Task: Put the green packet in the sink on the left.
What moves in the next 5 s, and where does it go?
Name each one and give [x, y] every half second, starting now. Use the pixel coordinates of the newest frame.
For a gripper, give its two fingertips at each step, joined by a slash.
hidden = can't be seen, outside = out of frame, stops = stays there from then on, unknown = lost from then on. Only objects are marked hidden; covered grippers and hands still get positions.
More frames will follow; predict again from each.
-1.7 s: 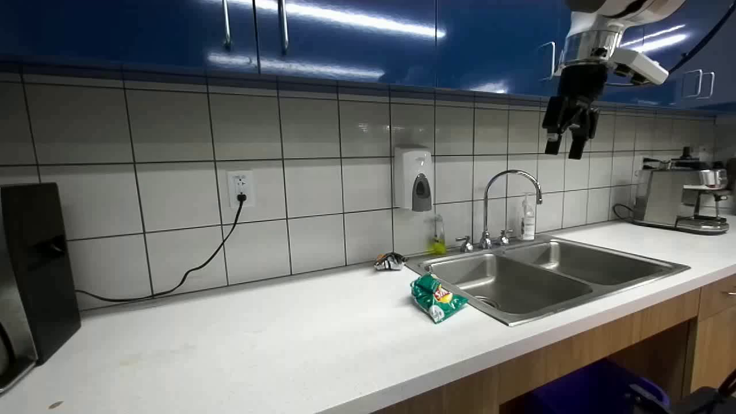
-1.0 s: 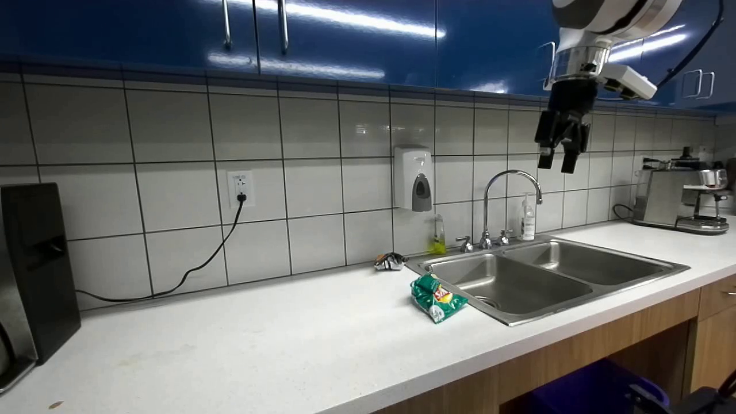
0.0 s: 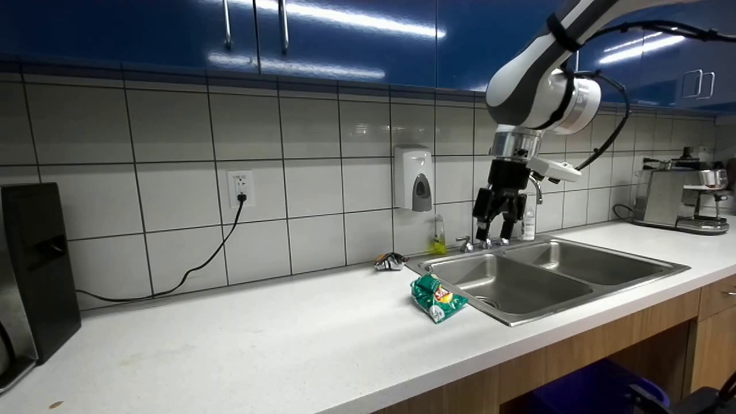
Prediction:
green chip packet: [437, 299] [437, 299] [437, 299] [437, 299] [437, 299] [437, 299] [438, 298] [438, 298] [437, 283] [442, 263] [447, 253]
gripper: [503, 238]/[483, 240] [476, 263]/[455, 270] [456, 274]/[436, 284] [446, 279]/[425, 289] [448, 279]/[428, 289] [445, 283]/[428, 292] [440, 292]/[434, 295] [439, 293]/[439, 293] [436, 280]/[436, 280] [443, 257]/[443, 257] [447, 247]/[447, 247]

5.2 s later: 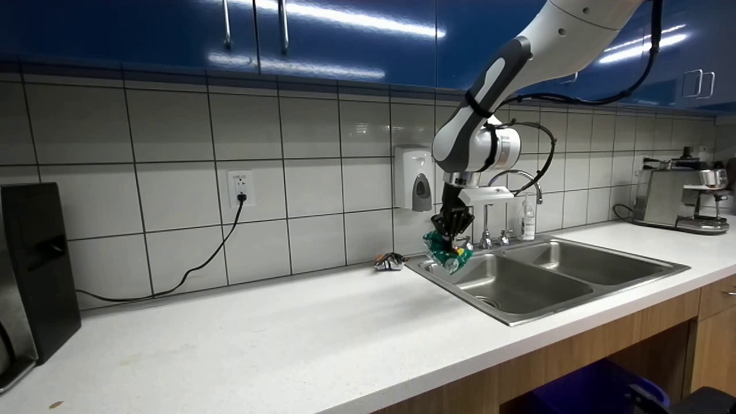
green chip packet: [447, 252] [447, 252] [457, 253] [478, 256] [498, 263] [511, 274] [512, 283] [510, 292] [508, 300] stops
gripper: [447, 247]/[447, 247] [447, 247]/[447, 248] [457, 249]/[457, 249] [481, 249]/[481, 249] [499, 260]/[498, 260] [512, 268]/[512, 268] [514, 279]/[513, 279] [510, 289]/[510, 289] [509, 297]/[508, 297] stops

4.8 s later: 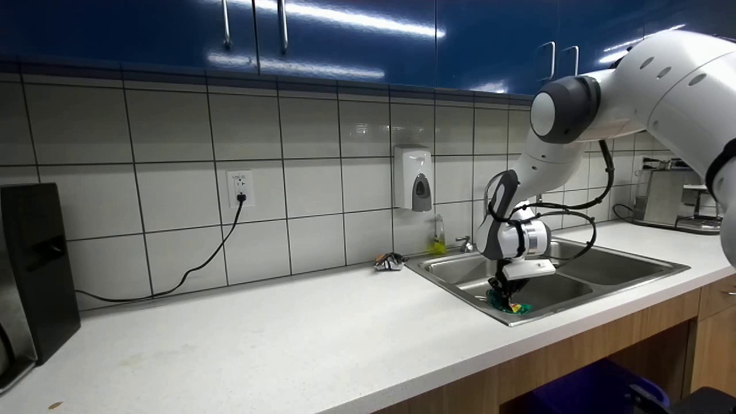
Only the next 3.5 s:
gripper: [508, 302]/[507, 302] [510, 301]/[503, 303] [506, 287]/[486, 292] [498, 271]/[475, 277] [500, 263]/[477, 269] [507, 259]/[482, 264] [512, 259]/[487, 265] [521, 255]/[494, 260]

